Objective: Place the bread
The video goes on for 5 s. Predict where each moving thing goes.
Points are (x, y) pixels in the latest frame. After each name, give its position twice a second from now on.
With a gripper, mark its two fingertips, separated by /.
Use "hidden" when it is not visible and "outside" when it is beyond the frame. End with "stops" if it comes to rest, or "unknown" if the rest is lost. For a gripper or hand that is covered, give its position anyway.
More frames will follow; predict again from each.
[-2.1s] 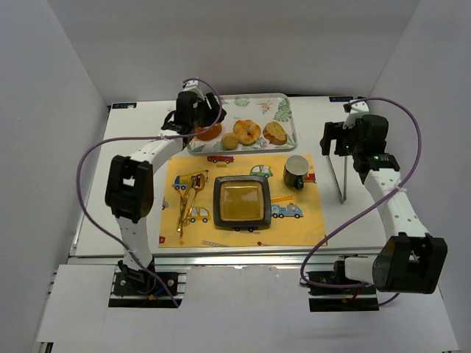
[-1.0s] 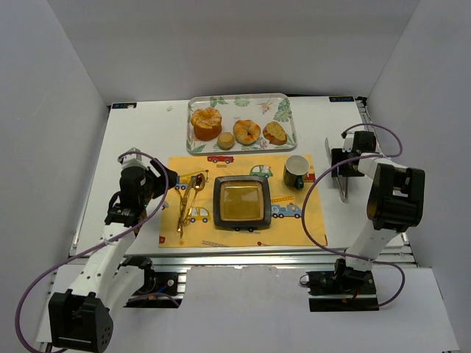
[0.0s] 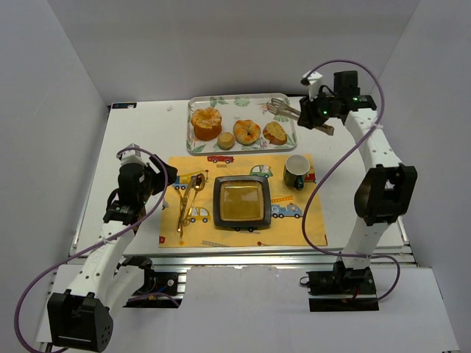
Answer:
metal tongs: (300, 117) (291, 128) (301, 127) (302, 131) (304, 134) (305, 139) (306, 136) (294, 146) (269, 189) (273, 185) (274, 160)
bread slice: (274, 133) (274, 133) (274, 133) (274, 133) (274, 133) (275, 133) (275, 127) (258, 138) (228, 192) (237, 203) (238, 203)
robot's right gripper: (299, 123)/(305, 118) (290, 134)/(296, 129) (300, 132)/(306, 128) (301, 137)/(308, 134) (303, 139)/(310, 138) (304, 146)/(304, 146) (307, 140)/(308, 140) (297, 134)/(298, 134) (276, 199)/(276, 198) (276, 198)/(279, 193) (271, 149)/(275, 145)

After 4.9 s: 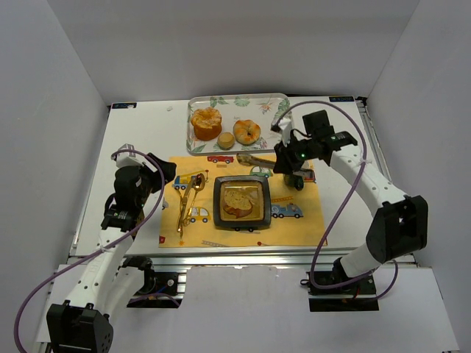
metal tongs: (274, 165) (273, 146) (274, 142) (274, 144) (274, 145) (274, 139) (279, 161) (283, 183) (286, 195) (289, 192) (333, 141)
bagel-shaped bread roll: (247, 132) (247, 132) (247, 132) (247, 132) (246, 131) (240, 127) (234, 146) (236, 173) (238, 189) stops
robot's left gripper: (159, 172)/(174, 164) (159, 172)/(174, 163) (159, 172)/(174, 164) (160, 172)/(174, 163) (160, 173)/(174, 164) (159, 173)/(174, 164) (159, 173)/(174, 164) (161, 172)/(176, 164) (162, 171)/(176, 163) (164, 170)/(178, 163) (181, 167)/(184, 165)
robot's right gripper: (274, 171)/(277, 167) (268, 144)/(274, 138) (272, 149)/(278, 142) (272, 150)/(278, 143) (274, 149)/(275, 147) (276, 143)/(276, 142) (280, 163)/(281, 162) (286, 194)/(287, 193) (288, 201)/(290, 194) (291, 193)/(291, 193) (335, 146)/(336, 146)

